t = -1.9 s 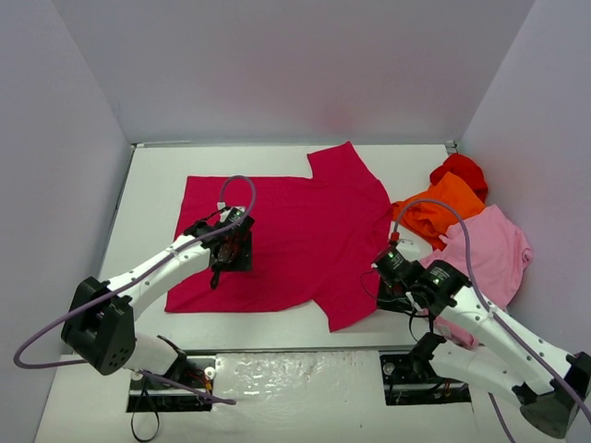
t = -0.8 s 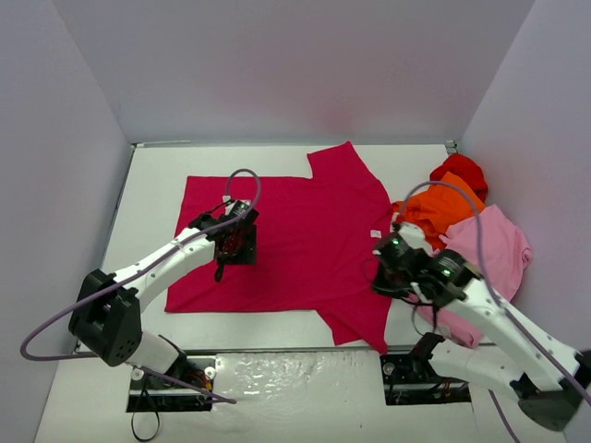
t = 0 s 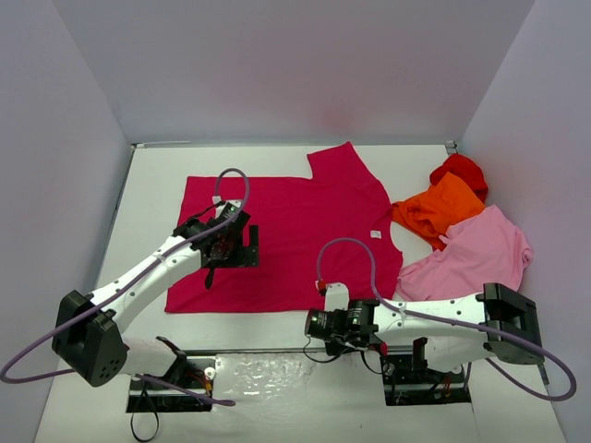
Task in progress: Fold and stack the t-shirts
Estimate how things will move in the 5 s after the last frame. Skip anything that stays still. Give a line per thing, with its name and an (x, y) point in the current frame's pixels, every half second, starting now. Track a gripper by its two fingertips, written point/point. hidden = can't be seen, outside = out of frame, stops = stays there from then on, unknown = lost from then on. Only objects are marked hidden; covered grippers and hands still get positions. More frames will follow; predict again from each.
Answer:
crimson t-shirt: (295, 246) (295, 246) (295, 246) (295, 246) (295, 246) (295, 246) (295, 246) (294, 244) (293, 242) (292, 235) (291, 232)
robot's left gripper: (217, 264)/(250, 263) (217, 265)/(249, 265) (218, 267)/(250, 266) (219, 267)/(251, 266) (220, 267)/(252, 266) (218, 265)/(250, 265) (245, 240)/(245, 240) (244, 233)/(244, 233) (239, 219)/(239, 219) (224, 209)/(224, 209) (213, 192)/(225, 190)
robot's right gripper: (333, 349)/(333, 349) (342, 343)/(342, 343) (348, 326)/(348, 326) (338, 345)/(338, 345) (336, 351)/(336, 351) (313, 332)/(318, 331) (339, 227)/(339, 227) (340, 225)/(340, 225) (334, 217)/(334, 217) (329, 205)/(329, 205) (327, 199)/(352, 198)

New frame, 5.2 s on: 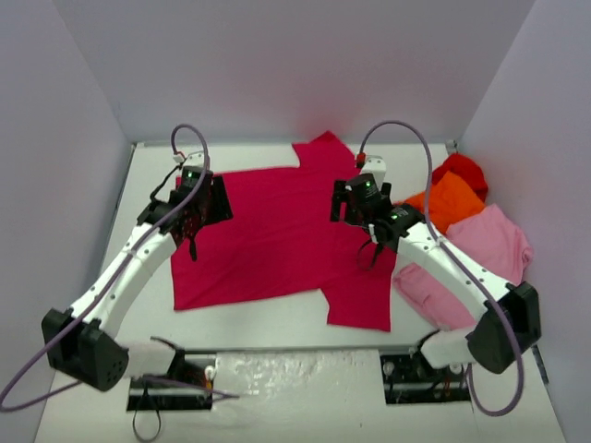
robot's left gripper: (210, 215)/(225, 212) (191, 286)/(208, 281) (192, 289)/(208, 284) (194, 283)/(210, 279) (196, 282)/(212, 279) (198, 282)/(213, 279) (198, 281)/(212, 278) (197, 281)/(211, 278) (180, 295)/(211, 289) (177, 300)/(198, 293) (167, 317)/(194, 303)
robot's right gripper: (336, 212)/(363, 213) (344, 305)/(366, 305) (342, 325)/(364, 323) (344, 327)/(363, 327) (344, 320)/(363, 321) (344, 321)/(363, 323) (347, 325)/(361, 326) (354, 326)/(354, 326) (354, 326)/(354, 326) (348, 320)/(348, 320) (352, 316)/(352, 316)

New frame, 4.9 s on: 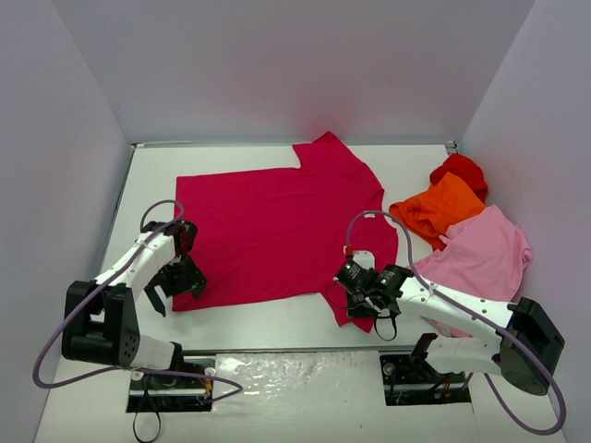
crimson t-shirt: (291, 233) (291, 233) (291, 233) (291, 233) (291, 233) (291, 233) (291, 233) (289, 233) (287, 227) (285, 221) (284, 215)
robot's left gripper: (164, 314)/(192, 301) (182, 323)/(202, 310) (163, 313)/(186, 300) (164, 314)/(184, 305) (176, 309)/(176, 309) (164, 308)/(180, 301) (164, 311)/(184, 302) (181, 305)/(181, 305) (178, 271)/(178, 271) (174, 243)/(174, 243) (180, 227)/(180, 227)
robot's right gripper: (353, 315)/(353, 315) (352, 317)/(352, 317) (352, 316)/(352, 316) (352, 316)/(352, 316) (352, 315)/(352, 315) (352, 315)/(352, 315) (353, 315)/(353, 315) (353, 315)/(353, 315) (349, 292)/(349, 292) (356, 260)/(356, 260) (341, 229)/(341, 229)

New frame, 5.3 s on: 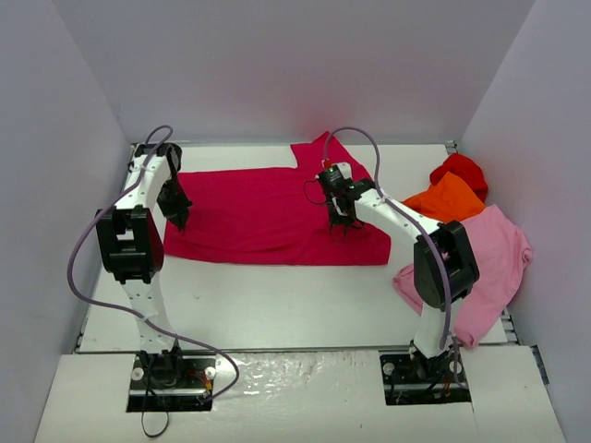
crimson t-shirt: (283, 211) (283, 208) (283, 206) (283, 206) (283, 206) (283, 206) (283, 206) (283, 206) (284, 204) (287, 199) (291, 199)
robot's left gripper: (182, 230)/(182, 230) (181, 223)/(181, 223) (180, 227)/(180, 227) (177, 227)/(177, 227) (147, 220)/(173, 206) (150, 213)/(157, 207) (136, 234)/(148, 223) (133, 238)/(145, 227) (136, 241)/(148, 230) (138, 245)/(151, 234) (140, 245)/(152, 235)
robot's right gripper: (341, 221)/(341, 221) (344, 206)/(344, 206) (344, 205)/(344, 205) (340, 196)/(341, 196) (333, 185)/(346, 186) (226, 227)/(226, 227) (215, 241)/(215, 241) (211, 243)/(211, 243) (201, 236)/(212, 232) (201, 219)/(222, 210) (205, 228)/(225, 220)

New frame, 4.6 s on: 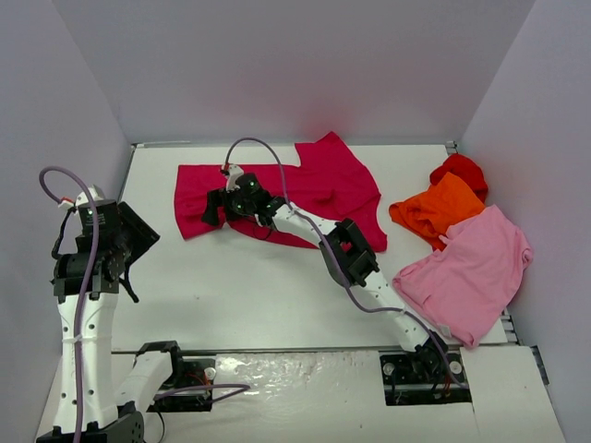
crimson t-shirt: (288, 197) (292, 199) (274, 219) (266, 230) (266, 230) (266, 230) (266, 230) (266, 230) (266, 230) (260, 226) (272, 229)
robot's left gripper: (139, 246)/(151, 235) (140, 245)/(152, 235) (139, 245)/(152, 235) (139, 245)/(152, 235) (139, 246)/(151, 236) (141, 249)/(154, 240) (160, 248)/(170, 241) (211, 258)/(211, 258) (235, 265)/(235, 265) stops
robot's right gripper: (201, 220)/(222, 211) (206, 238)/(226, 229) (182, 298)/(201, 281) (199, 285)/(220, 269) (198, 278)/(220, 263) (196, 246)/(219, 233) (274, 214)/(275, 214) (344, 229)/(344, 229) (341, 238)/(341, 238) (335, 226)/(335, 226) (348, 244)/(348, 244)

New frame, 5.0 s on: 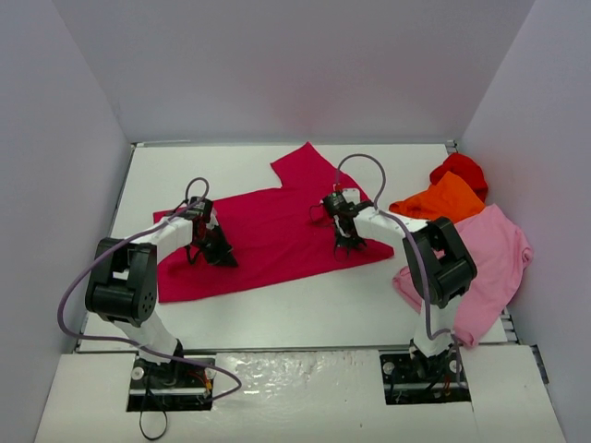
robot's right gripper: (349, 245)/(349, 245) (352, 251)/(353, 251) (347, 221)/(347, 221) (336, 237)/(336, 237) (336, 235)/(336, 235) (337, 178)/(337, 178) (334, 233)/(334, 233) (338, 237)/(338, 237) (352, 194)/(352, 194) (338, 215)/(343, 215) (340, 230)/(342, 230)

